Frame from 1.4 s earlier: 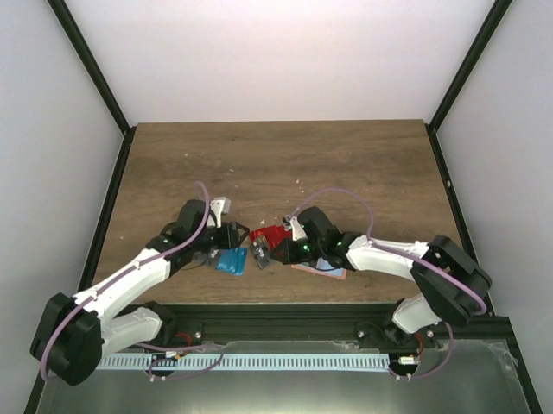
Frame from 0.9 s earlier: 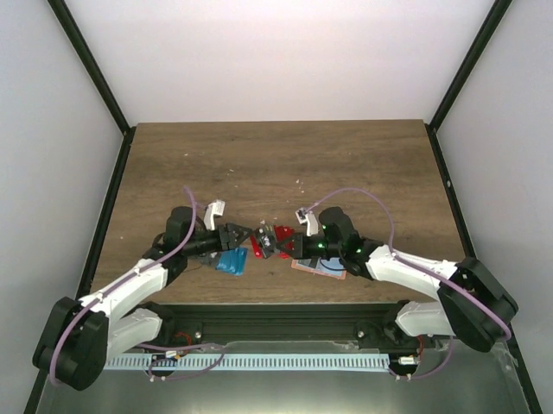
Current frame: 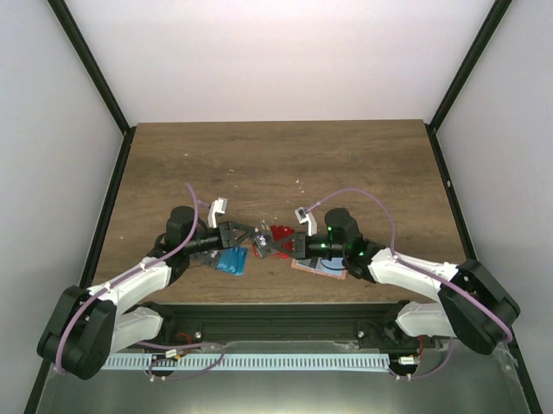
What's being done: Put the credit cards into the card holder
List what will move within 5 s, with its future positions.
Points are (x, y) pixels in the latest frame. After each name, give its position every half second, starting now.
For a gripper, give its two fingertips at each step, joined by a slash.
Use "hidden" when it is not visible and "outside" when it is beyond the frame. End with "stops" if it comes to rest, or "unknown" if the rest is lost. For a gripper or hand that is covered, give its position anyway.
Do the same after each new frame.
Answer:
black credit card: (263, 240) (261, 242) (259, 243) (261, 246) (268, 249) (276, 248) (282, 243) (289, 240) (299, 241) (316, 251) (321, 250)
black credit card: (263, 242) (261, 249) (259, 255) (258, 264) stops
robot's left gripper: (252, 231)/(255, 230) (250, 232)/(251, 232) (250, 232)/(250, 232) (251, 236)/(251, 236) (259, 237)/(260, 237) (267, 236)/(268, 236) (270, 234)/(272, 236) (279, 243)/(279, 243) (296, 244)/(296, 244) (316, 253)/(316, 253) (316, 249)/(316, 249)
robot's right gripper: (275, 246)/(275, 246) (275, 246)/(275, 246) (274, 249)/(276, 249) (272, 252)/(285, 253) (274, 251)/(281, 250) (278, 252)/(278, 252) (288, 244)/(288, 244) (287, 243)/(287, 243) (315, 237)/(328, 243) (347, 268)/(357, 275) (345, 271)/(353, 276)

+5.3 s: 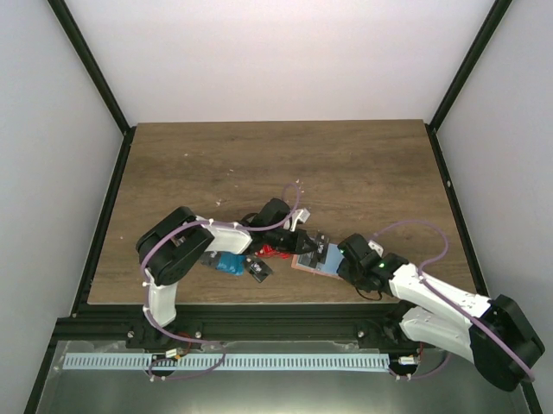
black credit card: (321, 248) (321, 249) (321, 249) (320, 252) (317, 256) (318, 256) (320, 254) (321, 252) (324, 253) (326, 255) (329, 257)
robot's left gripper: (316, 248)/(316, 248) (316, 251)/(317, 251) (318, 250)/(318, 250) (317, 253)/(317, 253) (319, 258)/(319, 258) (321, 258)/(321, 258) (321, 255)/(321, 255) (322, 254)/(322, 254) (323, 255)/(324, 255) (322, 258)/(323, 258) (326, 258)/(327, 258)

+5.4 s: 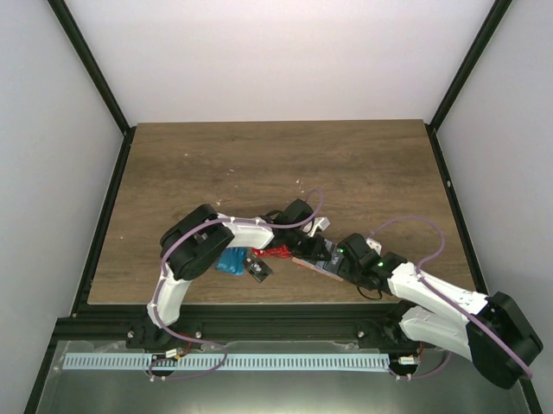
robot's left gripper: (329, 259)/(330, 259) (330, 260)/(333, 260) (322, 258)/(334, 262) (304, 235)/(319, 241) (301, 232)/(316, 239) (302, 236)/(316, 242) (301, 240)/(314, 244) (309, 236)/(321, 240) (322, 249)/(333, 252) (327, 253)/(338, 256) (335, 259)/(343, 261)

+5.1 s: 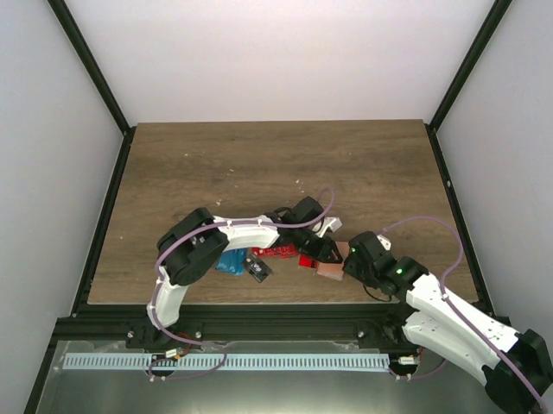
robot's right gripper: (347, 261)/(358, 268) (360, 264)/(367, 270) (363, 256)/(366, 258) (360, 256)/(363, 259) (361, 262)/(363, 264) (360, 261)/(360, 261) (347, 255)/(347, 255) (341, 256)/(341, 256) (340, 255)/(340, 255) (337, 254)/(337, 254) (336, 255)/(336, 255)

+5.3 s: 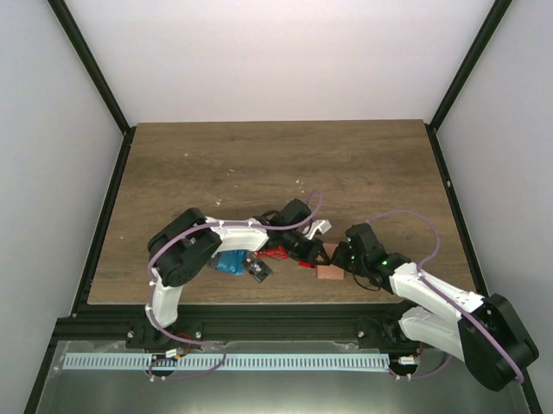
robot's left gripper: (329, 263)/(330, 263) (322, 259)/(322, 259) (321, 262)/(322, 262) (321, 262)/(322, 262) (321, 262)/(322, 262) (321, 263)/(321, 263) (323, 258)/(325, 259) (293, 211)/(306, 214) (225, 180)/(254, 181) (175, 183)/(210, 180) (161, 196)/(196, 196)
robot's right gripper: (334, 256)/(334, 256) (334, 256)/(334, 256) (333, 256)/(333, 256) (332, 257)/(332, 257) (331, 259)/(331, 259) (332, 262)/(332, 262) (318, 263)/(329, 267) (312, 209)/(343, 215) (317, 179)/(347, 185) (331, 168)/(361, 176) (344, 170)/(374, 177)

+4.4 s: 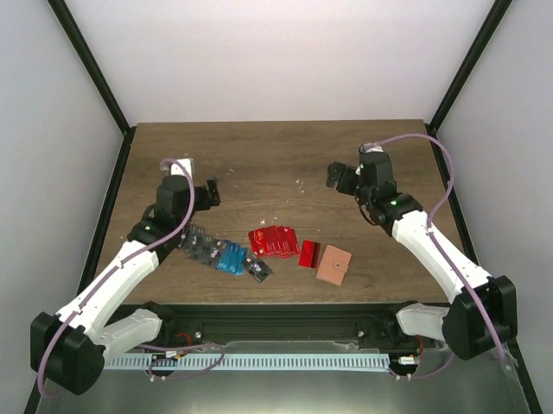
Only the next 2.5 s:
robot's left gripper: (182, 182)/(216, 180) (163, 197)/(198, 196) (149, 201)/(181, 198) (151, 190)/(183, 188) stops
robot's right gripper: (330, 168)/(360, 176) (339, 173)/(370, 178) (349, 192)/(381, 195) (352, 201)/(384, 199) (364, 193)/(395, 192) (360, 192)/(390, 190)

